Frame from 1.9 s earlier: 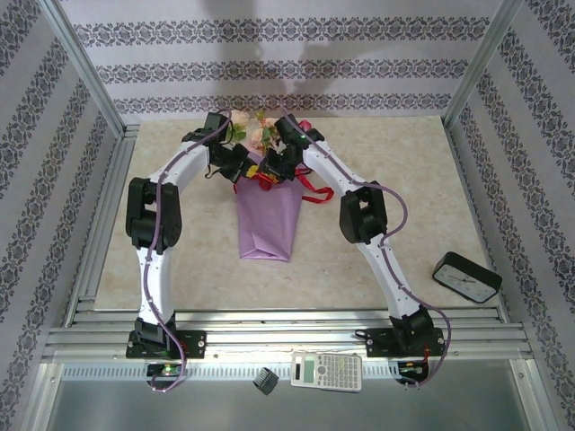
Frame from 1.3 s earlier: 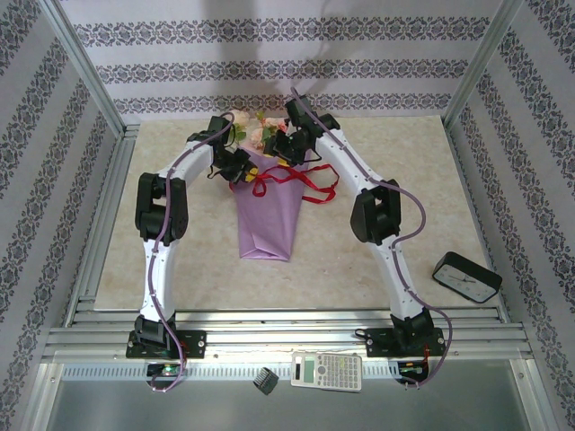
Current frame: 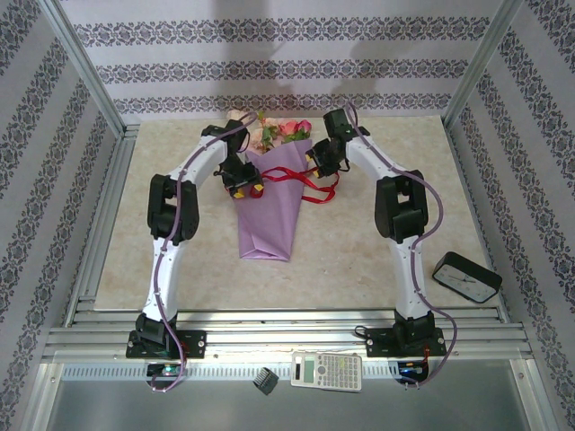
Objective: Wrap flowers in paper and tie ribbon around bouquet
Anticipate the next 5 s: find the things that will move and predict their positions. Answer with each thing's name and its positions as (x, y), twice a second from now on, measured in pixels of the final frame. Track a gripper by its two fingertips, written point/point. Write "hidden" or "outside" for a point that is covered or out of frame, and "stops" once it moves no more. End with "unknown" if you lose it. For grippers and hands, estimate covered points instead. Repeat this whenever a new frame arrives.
red satin ribbon: (294, 182) (293, 183) (287, 184) (280, 189) (272, 193) (267, 196) (267, 196) (268, 194) (271, 190) (276, 189) (278, 189)
robot's left gripper: (244, 195)/(258, 190) (255, 193)/(255, 193) (243, 196)/(243, 196) (186, 211)/(186, 211) (194, 215)/(204, 200) (227, 222)/(228, 204) (231, 204)/(230, 196) (227, 197)/(227, 197) (215, 192)/(215, 192) (210, 193)/(210, 193) (216, 197)/(214, 185)
robot's right gripper: (310, 161)/(316, 171) (307, 169)/(308, 173) (308, 169)/(308, 170) (315, 161)/(316, 161) (318, 167)/(319, 168) (318, 166)/(320, 172) (322, 169)/(324, 174) (328, 173)/(328, 173) (357, 177)/(358, 177) (375, 183)/(375, 183) (374, 185)/(375, 186)

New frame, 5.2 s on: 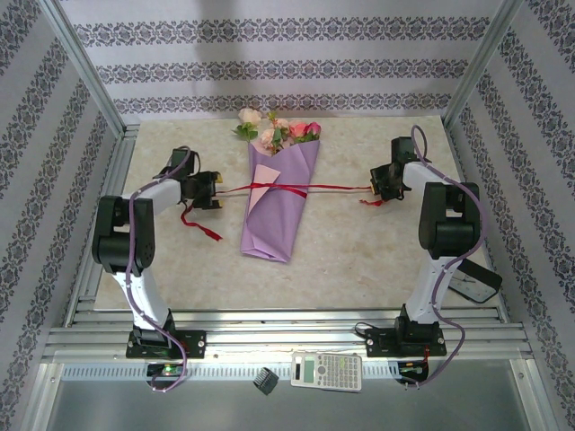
red satin ribbon: (278, 189) (278, 189) (278, 189) (278, 189) (278, 189) (278, 189) (281, 191) (284, 193) (286, 194) (286, 194) (291, 194)
robot's left gripper: (221, 201)/(221, 183) (244, 195)/(245, 180) (247, 187)/(247, 187) (248, 186)/(248, 186) (248, 186)/(248, 186) (243, 188)/(243, 188) (217, 195)/(217, 195) (218, 197)/(217, 191) (249, 206)/(249, 189) (269, 194)/(268, 189) (271, 191)/(271, 191)
robot's right gripper: (374, 188)/(374, 188) (374, 189)/(374, 190) (371, 189)/(373, 195) (327, 175)/(330, 190) (314, 178)/(314, 188) (323, 183)/(323, 184) (370, 198)/(370, 199) (373, 198)/(373, 198) (374, 198)/(374, 198) (374, 198)/(374, 198) (352, 179)/(354, 196)

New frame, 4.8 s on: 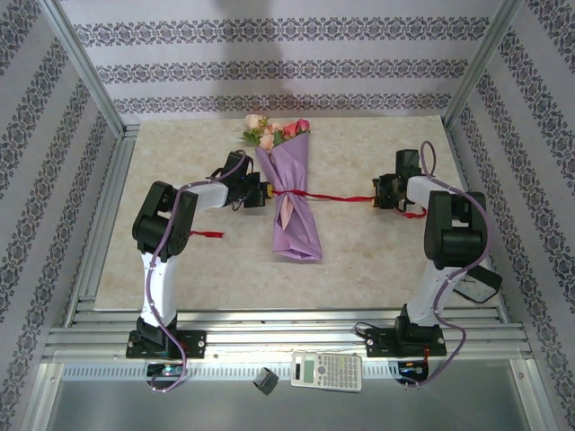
flower bouquet in purple paper: (287, 185) (287, 185) (287, 185) (281, 178) (279, 175) (283, 173) (289, 171) stops
robot's left gripper: (271, 192)/(271, 192) (271, 191)/(271, 191) (269, 193)/(269, 193) (255, 193)/(255, 193) (248, 190)/(248, 190) (240, 189)/(240, 189) (234, 190)/(233, 189) (261, 195)/(257, 176) (278, 192)/(276, 179) (279, 190)/(278, 184) (280, 190)/(280, 185)
robot's right gripper: (373, 189)/(373, 199) (317, 185)/(319, 201) (315, 189)/(315, 189) (317, 177)/(317, 177) (319, 174)/(319, 174) (328, 173)/(328, 173) (335, 172)/(335, 173) (333, 174)/(333, 174) stops

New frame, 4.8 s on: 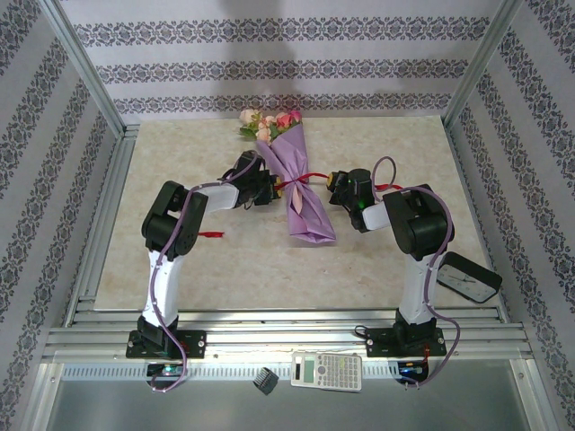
red satin ribbon: (293, 183) (292, 185) (291, 187) (291, 187) (293, 186) (294, 187) (293, 187) (293, 188) (294, 191) (308, 199) (311, 201)
robot's left gripper: (280, 191)/(279, 184) (277, 187)/(277, 187) (256, 191)/(256, 191) (258, 178)/(258, 178) (253, 182)/(253, 182) (239, 178)/(239, 178) (249, 166)/(249, 166) (293, 161)/(293, 161) (298, 159)/(298, 159) (289, 159)/(289, 159) (290, 156)/(290, 156)
robot's right gripper: (331, 176)/(331, 176) (332, 176)/(332, 176) (331, 180)/(331, 180) (328, 179)/(328, 179) (327, 181)/(327, 181) (333, 183)/(332, 184) (323, 193)/(323, 194) (313, 202)/(313, 202) (305, 205)/(306, 207) (343, 190)/(350, 205) (401, 211)/(412, 224)

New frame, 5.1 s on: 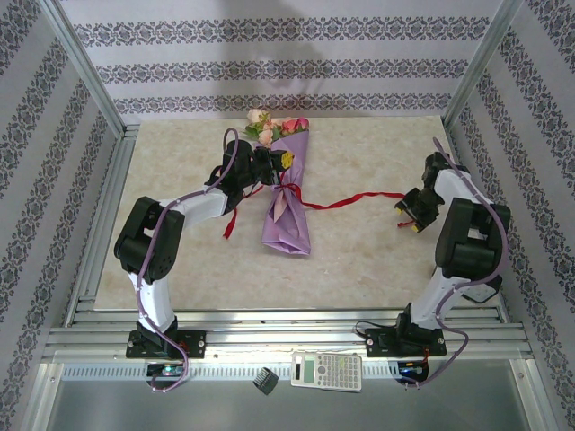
red satin ribbon: (311, 201) (303, 195) (296, 188) (288, 181) (278, 176) (266, 185) (267, 198) (267, 200) (267, 197) stops
robot's left gripper: (290, 155)/(290, 155) (292, 156)/(292, 156) (298, 161)/(298, 161) (303, 172)/(303, 172) (308, 201)/(308, 201) (309, 204)/(309, 204) (310, 209)/(310, 209) (296, 199)/(296, 199) (279, 177)/(279, 177) (262, 165)/(263, 165) (261, 169)/(261, 169)
robot's right gripper: (401, 214)/(412, 227) (407, 222)/(408, 222) (344, 129)/(344, 129) (264, 101)/(264, 102) (223, 129)/(224, 129) (211, 177)/(211, 177) (212, 189)/(226, 190) (293, 134)/(305, 140) (303, 189)/(305, 190) (251, 205)/(255, 207) (246, 215)/(255, 218)

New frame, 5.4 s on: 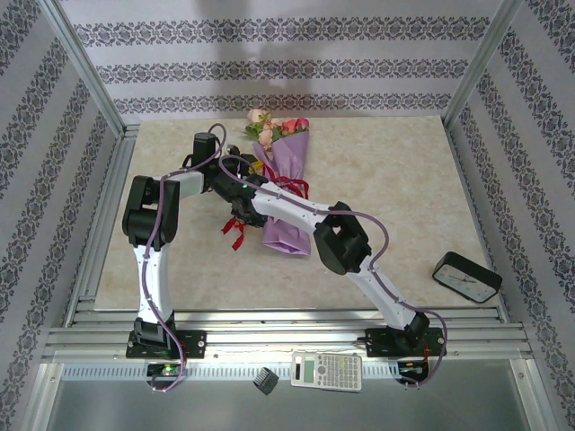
red satin ribbon: (268, 193) (269, 193) (269, 193) (274, 193) (282, 193) (289, 192) (291, 191) (292, 191) (291, 191) stops
robot's left gripper: (261, 163)/(261, 163) (261, 164)/(261, 164) (261, 162)/(261, 162) (262, 162)/(262, 162) (262, 163)/(262, 163) (262, 166)/(262, 166) (260, 166)/(260, 166) (257, 164)/(257, 164) (249, 161)/(249, 161) (248, 172)/(248, 172) (246, 174)/(246, 174)
robot's right gripper: (249, 215)/(257, 218) (253, 216)/(253, 217) (250, 202)/(250, 203) (287, 197)/(287, 197) (318, 193)/(318, 193) (341, 196)/(341, 196) (347, 194)/(347, 194) (355, 203)/(355, 203) (354, 203)/(354, 203) (337, 206)/(344, 209) (303, 175)/(309, 180)

